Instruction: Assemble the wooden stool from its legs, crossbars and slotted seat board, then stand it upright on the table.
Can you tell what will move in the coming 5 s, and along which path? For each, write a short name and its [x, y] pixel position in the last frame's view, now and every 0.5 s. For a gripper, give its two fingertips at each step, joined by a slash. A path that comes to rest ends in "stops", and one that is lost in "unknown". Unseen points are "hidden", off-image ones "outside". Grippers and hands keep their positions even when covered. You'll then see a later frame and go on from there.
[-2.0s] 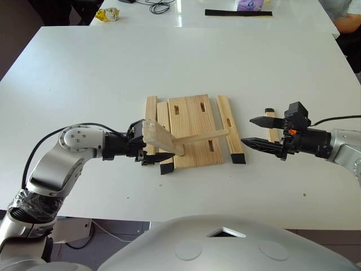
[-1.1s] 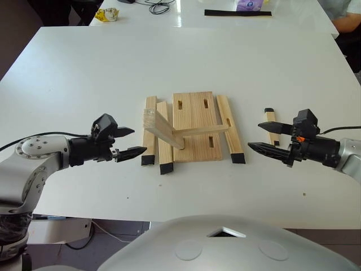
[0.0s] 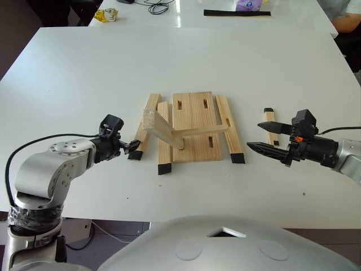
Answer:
wooden leg with black tip: [145, 126] [144, 123] [143, 123] [142, 117] [134, 91] [157, 19] [204, 7] [232, 22] [236, 31] [235, 37] [234, 42]
left gripper: [140, 141]/[125, 143] [142, 139]/[125, 139] [143, 140]/[125, 135] [140, 135]/[127, 132] [134, 110]/[120, 108] [161, 35]/[142, 24] [201, 29]/[188, 12] [211, 59]/[201, 40] [211, 71]/[202, 52] [211, 77]/[203, 59] [211, 82]/[203, 63]
right gripper: [246, 143]/[257, 125] [246, 144]/[256, 125] [244, 143]/[254, 124] [244, 142]/[254, 123] [255, 130]/[267, 114] [271, 84]/[281, 70] [257, 45]/[262, 27] [247, 32]/[252, 12] [241, 33]/[246, 15] [236, 37]/[239, 21] [232, 40]/[234, 25]

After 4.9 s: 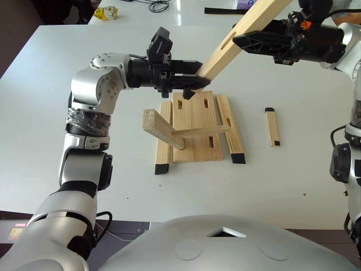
slotted wooden seat board: [196, 126] [196, 126] [196, 126] [196, 126] [196, 126] [196, 126] [196, 126] [199, 127] [202, 128] [202, 123] [198, 119]
wooden leg with clear tape: [163, 130] [163, 130] [163, 130] [163, 130] [163, 130] [163, 130] [163, 130] [166, 129] [169, 129] [168, 119] [165, 113]
thin wooden crossbar: [200, 130] [200, 130] [200, 130] [200, 130] [200, 130] [200, 130] [200, 130] [203, 131] [206, 131] [203, 124] [199, 118]
wooden leg with black tip: [234, 42] [235, 41] [243, 62] [253, 89] [263, 116] [250, 120] [248, 121] [247, 122] [246, 123] [240, 116] [234, 112]
left gripper: [211, 82]/[203, 64] [212, 80]/[204, 62] [195, 97]/[187, 77] [174, 119]/[165, 96] [153, 140]/[143, 115] [159, 150]/[147, 121] [161, 150]/[149, 120] [166, 146]/[153, 117] [171, 142]/[156, 113] [170, 132]/[156, 104] [168, 126]/[153, 100]
right gripper: [232, 40]/[234, 25] [232, 40]/[234, 25] [237, 66]/[239, 50] [243, 97]/[245, 80] [249, 129]/[252, 110] [236, 132]/[239, 113] [234, 132]/[237, 113] [234, 134]/[235, 115] [234, 135]/[234, 117] [229, 129]/[229, 112] [222, 124]/[224, 108]

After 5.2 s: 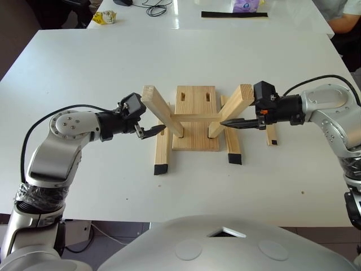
slotted wooden seat board: [196, 118] [192, 123] [197, 128] stops
wooden leg with clear tape: [163, 112] [157, 120] [157, 123] [157, 123] [157, 123] [157, 123] [157, 122] [156, 118] stops
thin wooden crossbar: [197, 117] [193, 126] [193, 133] [193, 134] [193, 134] [193, 134] [192, 133] [191, 131] stops
wooden leg with black tip: [231, 111] [228, 121] [229, 133] [229, 135] [229, 135] [229, 135] [228, 135] stops
wooden leg with black tip: [231, 129] [231, 129] [232, 130] [232, 130] [232, 130] [232, 130] [232, 130] [232, 130] [232, 130] [232, 130] [239, 131]
left gripper: [166, 126]/[151, 100] [164, 136]/[148, 110] [150, 134]/[136, 109] [161, 141]/[146, 116] [173, 151]/[157, 125] [173, 154]/[157, 127] [174, 152]/[157, 125] [171, 151]/[155, 124] [159, 149]/[147, 125] [163, 148]/[151, 126] [163, 145]/[150, 123]
right gripper: [220, 123]/[222, 107] [216, 132]/[218, 115] [223, 145]/[225, 124] [241, 137]/[247, 115] [264, 92]/[267, 75] [279, 27]/[277, 9] [208, 82]/[212, 50] [216, 87]/[226, 66] [275, 74]/[289, 69] [228, 109]/[243, 102] [228, 127]/[241, 115]

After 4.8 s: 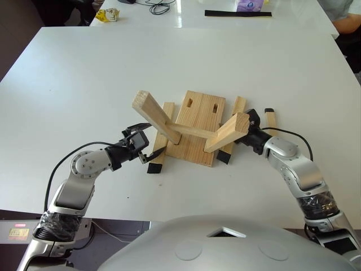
slotted wooden seat board: [197, 128] [197, 128] [197, 129] [197, 129] [198, 128] [198, 126] [180, 148] [170, 162] [170, 161] [173, 155] [185, 136]
wooden leg with clear tape: [157, 118] [157, 118] [158, 117] [158, 117] [161, 117] [174, 125] [167, 171] [163, 197] [165, 195] [178, 182] [220, 140]
thin wooden crossbar: [191, 131] [191, 131] [191, 130] [191, 130] [194, 128] [205, 127] [194, 153] [188, 168] [189, 164] [196, 152] [218, 116]
wooden leg with black tip: [227, 133] [227, 133] [225, 130] [225, 130] [228, 127] [239, 118] [224, 131] [215, 137] [215, 134] [217, 123] [225, 90]
wooden leg with black tip: [161, 137] [157, 134] [153, 133] [149, 130] [149, 130] [143, 132] [110, 142] [91, 147] stops
wooden leg with black tip: [232, 130] [249, 133] [255, 137] stops
left gripper: [166, 146]/[153, 124] [159, 143]/[146, 121] [151, 136]/[135, 115] [143, 113]/[119, 92] [147, 111]/[123, 87] [168, 110]/[148, 80] [176, 125]/[159, 99] [180, 135]/[166, 111] [177, 140]/[165, 115] [176, 144]/[166, 119] [180, 141]/[170, 116]
right gripper: [219, 124]/[234, 114] [240, 132]/[252, 117] [250, 125]/[266, 116] [272, 102]/[297, 95] [261, 107]/[286, 100] [240, 103]/[261, 96] [239, 128]/[254, 117] [232, 146]/[244, 131] [218, 151]/[230, 135] [208, 148]/[220, 130] [225, 105]/[238, 90]

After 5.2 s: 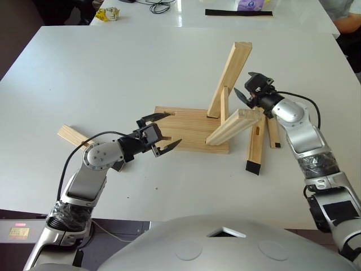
slotted wooden seat board: [190, 129] [187, 129] [185, 130] [185, 132] [186, 128] [188, 128] [188, 128] [192, 129] [203, 128] stops
wooden leg with clear tape: [233, 127] [231, 126] [225, 130] [228, 121] [234, 98] [234, 89] [234, 89] [236, 85] [240, 74] [237, 71] [237, 71]
thin wooden crossbar: [225, 106] [222, 105] [219, 107] [216, 102] [211, 88] [209, 83] [209, 83] [210, 82] [213, 78] [210, 76] [210, 76]
wooden leg with black tip: [228, 80] [226, 80] [226, 82] [216, 78] [197, 66] [190, 63] [190, 63] [188, 65] [186, 67] stops
left gripper: [182, 139]/[171, 114] [174, 85]/[156, 59] [187, 93]/[178, 69] [181, 107]/[173, 84] [176, 113]/[166, 90] [186, 117]/[175, 96] [173, 110]/[160, 89] [164, 125]/[158, 102] [177, 132]/[170, 107] [148, 122]/[136, 99] [19, 131]/[0, 116]
right gripper: [234, 88]/[248, 73] [247, 118]/[258, 99] [217, 180]/[219, 159] [209, 171]/[214, 154] [213, 137]/[225, 126] [219, 126]/[232, 116] [215, 132]/[227, 119] [214, 143]/[225, 129] [226, 136]/[238, 122] [237, 124]/[250, 112] [252, 128]/[270, 118]

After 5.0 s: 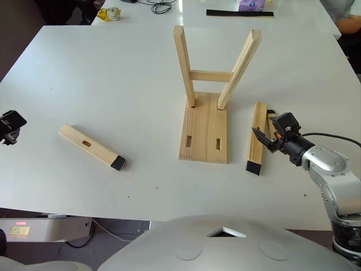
wooden leg with black tip: [91, 147] [98, 148] [117, 151] [123, 154] [124, 152] [127, 147] [129, 139] stops
left gripper: [19, 131]/[0, 116] [69, 126]/[48, 104] [98, 112]/[77, 95] [114, 122]/[93, 109] [135, 149]/[118, 137] [142, 153]/[125, 140] [151, 125]/[133, 112] [146, 88]/[121, 82] [167, 78]/[140, 74] [173, 77]/[146, 74] [166, 71]/[138, 69]
right gripper: [252, 128]/[270, 118] [250, 120]/[267, 110] [247, 121]/[264, 110] [250, 125]/[267, 115] [250, 127]/[267, 118] [250, 126]/[268, 116] [268, 124]/[286, 113] [273, 128]/[291, 121] [270, 135]/[287, 129] [269, 137]/[286, 131] [270, 135]/[282, 130]

